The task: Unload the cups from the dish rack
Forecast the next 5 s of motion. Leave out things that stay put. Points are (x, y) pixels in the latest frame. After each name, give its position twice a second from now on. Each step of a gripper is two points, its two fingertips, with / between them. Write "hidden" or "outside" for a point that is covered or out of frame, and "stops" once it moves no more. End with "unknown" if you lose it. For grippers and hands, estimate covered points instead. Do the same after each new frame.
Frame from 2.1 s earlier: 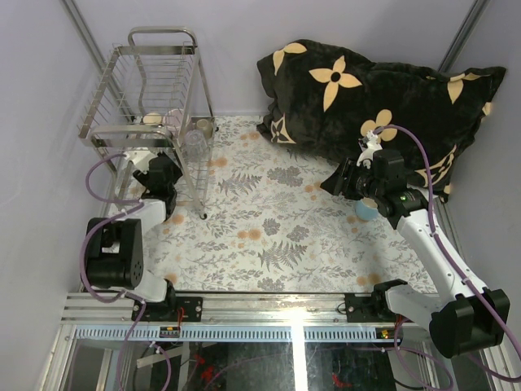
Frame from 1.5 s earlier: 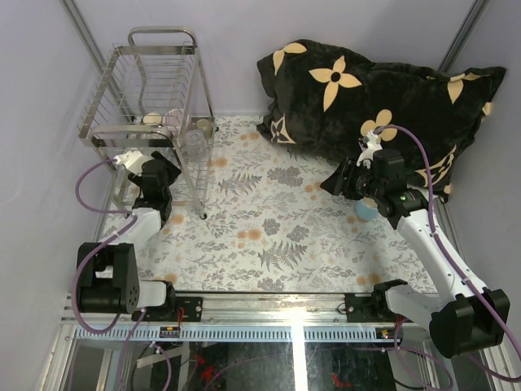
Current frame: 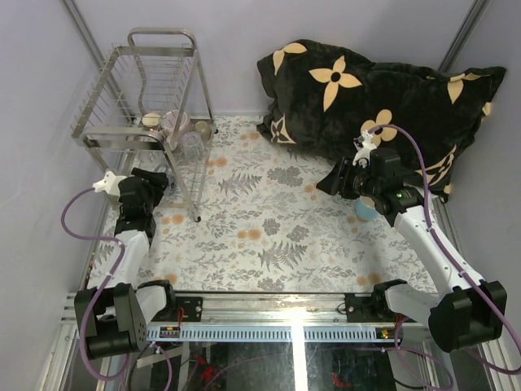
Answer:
grey-blue mug: (164, 180) (165, 184) (165, 188) (166, 202) (172, 214) (176, 219) (180, 221) (182, 222) stops
robot's left gripper: (154, 188)/(161, 173) (161, 188)/(170, 174) (154, 195)/(163, 180) (156, 212)/(164, 196) (164, 222)/(170, 207) (172, 228)/(177, 213) (177, 229)/(178, 213) (177, 227)/(179, 212) (176, 226)/(178, 211) (178, 227)/(181, 212) (180, 226)/(183, 211)
robot's right gripper: (317, 186)/(329, 187) (317, 185)/(328, 187) (314, 186)/(325, 188) (311, 187)/(322, 189) (293, 191)/(303, 192) (253, 202)/(258, 200) (225, 210)/(226, 212) (210, 213)/(209, 217) (199, 217)/(199, 221) (193, 216)/(193, 221) (187, 219)/(187, 222)

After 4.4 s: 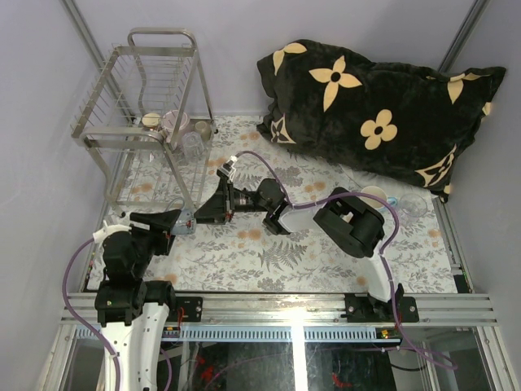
grey-blue mug: (182, 222) (184, 222) (185, 221) (186, 220) (204, 218) (236, 199) (270, 188) (305, 186) (339, 185) (342, 189) (343, 190)
robot's left gripper: (177, 227)/(180, 211) (180, 227)/(183, 212) (181, 223)/(182, 208) (178, 223)/(182, 207) (171, 222)/(179, 204) (161, 206)/(175, 188) stops
robot's right gripper: (194, 215)/(194, 220) (188, 218)/(188, 221) (185, 219)/(185, 219) (186, 218)/(186, 218) (207, 215)/(207, 215) (239, 194)/(239, 194) (282, 173)/(282, 173) (314, 166)/(315, 166) (331, 186)/(332, 186) (338, 192)/(339, 192) (334, 189)/(341, 190)

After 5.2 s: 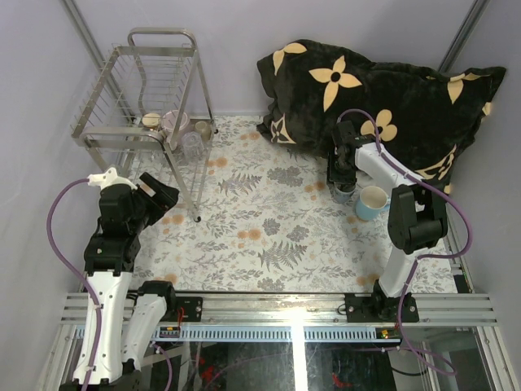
robot's left gripper: (159, 205)/(177, 190) (157, 206)/(177, 191) (146, 209)/(171, 191) (147, 214)/(170, 195) (142, 208)/(165, 187) (142, 199)/(165, 178) (142, 202)/(166, 182) (142, 208)/(166, 189) (142, 210)/(167, 191) (141, 213)/(165, 193) (143, 217)/(165, 196)
robot's right gripper: (332, 188)/(342, 188) (323, 158)/(335, 159) (285, 144)/(297, 144) (279, 145)/(291, 145) (253, 139)/(266, 138) (225, 130)/(238, 126) (206, 138)/(219, 131) (195, 147)/(207, 138) (189, 149)/(202, 139) (201, 156)/(215, 147) (219, 126)/(234, 116)

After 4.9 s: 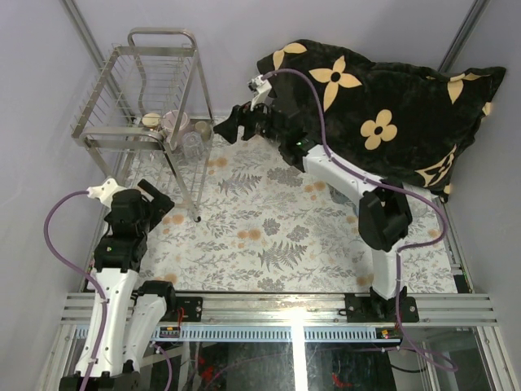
robot's left gripper: (145, 218)/(167, 197) (144, 209)/(165, 189) (141, 200)/(162, 180) (140, 198)/(163, 180) (140, 189)/(164, 175) (141, 174)/(164, 160) (140, 171)/(163, 157) (135, 172)/(157, 157) (134, 171)/(157, 157) (141, 164)/(164, 152) (142, 158)/(166, 147)
robot's right gripper: (214, 128)/(230, 119) (225, 134)/(241, 125) (233, 131)/(249, 122) (240, 132)/(255, 124) (249, 141)/(264, 134) (258, 157)/(274, 150) (261, 164)/(276, 158) (262, 164)/(278, 158) (262, 164)/(278, 158) (263, 167)/(278, 161) (263, 169)/(278, 162)

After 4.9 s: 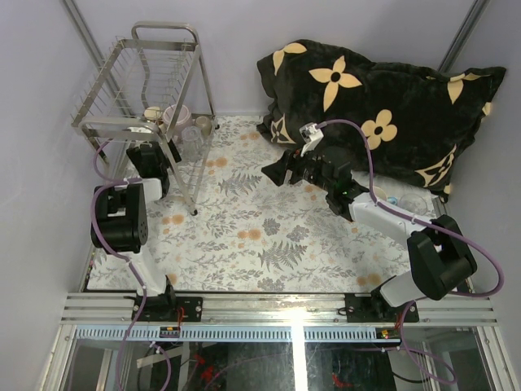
robot's left gripper: (142, 159)/(166, 149) (142, 152)/(165, 142) (139, 151)/(162, 140) (142, 158)/(164, 144) (138, 174)/(158, 155) (130, 189)/(147, 166) (130, 199)/(147, 174) (137, 198)/(154, 175) (137, 192)/(154, 170) (134, 173)/(148, 150) (134, 163)/(143, 139)
robot's right gripper: (263, 168)/(278, 161) (262, 170)/(277, 163) (262, 172)/(277, 165) (262, 171)/(277, 164) (256, 156)/(272, 149) (238, 148)/(251, 146) (223, 150)/(234, 149) (208, 118)/(215, 117) (196, 102)/(200, 104) (201, 123)/(206, 126) (206, 126)/(211, 128)

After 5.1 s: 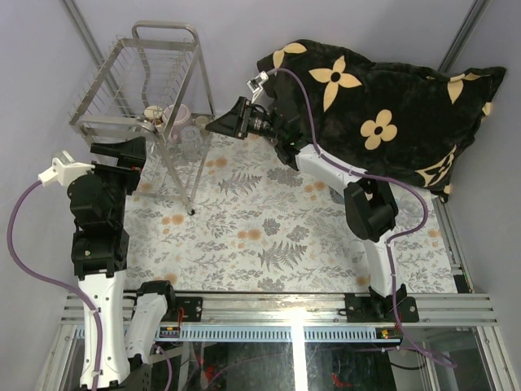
metal dish rack: (147, 119) (147, 119) (147, 119) (147, 119) (147, 119) (147, 121) (146, 127) (146, 137) (147, 142) (147, 151) (147, 152)
cream and brown cup: (154, 115) (154, 115) (154, 115) (154, 115) (154, 115) (154, 116) (154, 121) (152, 132) (154, 136) (155, 143) (155, 144)
pink mug: (177, 118) (177, 118) (177, 118) (177, 118) (177, 118) (177, 119) (177, 125) (177, 134) (178, 138) (179, 146) (179, 147)
small olive-beige cup: (203, 125) (203, 125) (203, 125) (203, 125) (203, 126) (203, 127) (204, 131) (204, 142) (205, 146) (207, 154) (207, 155)
clear glass tumbler: (191, 141) (191, 141) (191, 141) (191, 141) (191, 141) (191, 142) (191, 148) (192, 157) (194, 161) (195, 170) (195, 171)
robot's left gripper: (134, 161)/(143, 137) (136, 143)/(140, 121) (138, 127)/(140, 107) (144, 115)/(145, 106) (146, 115)/(146, 113) (146, 118)/(146, 116) (147, 128)/(147, 125) (147, 143)/(148, 140) (151, 151)/(151, 147) (152, 165)/(153, 161) (153, 166)/(153, 163)
robot's right gripper: (207, 127)/(212, 128) (213, 130)/(218, 130) (215, 131)/(220, 132) (218, 133)/(223, 134) (218, 132)/(223, 133) (218, 132)/(223, 133) (218, 131)/(223, 132) (210, 107)/(213, 109) (203, 104)/(206, 107) (189, 111)/(192, 115) (188, 109)/(190, 112)

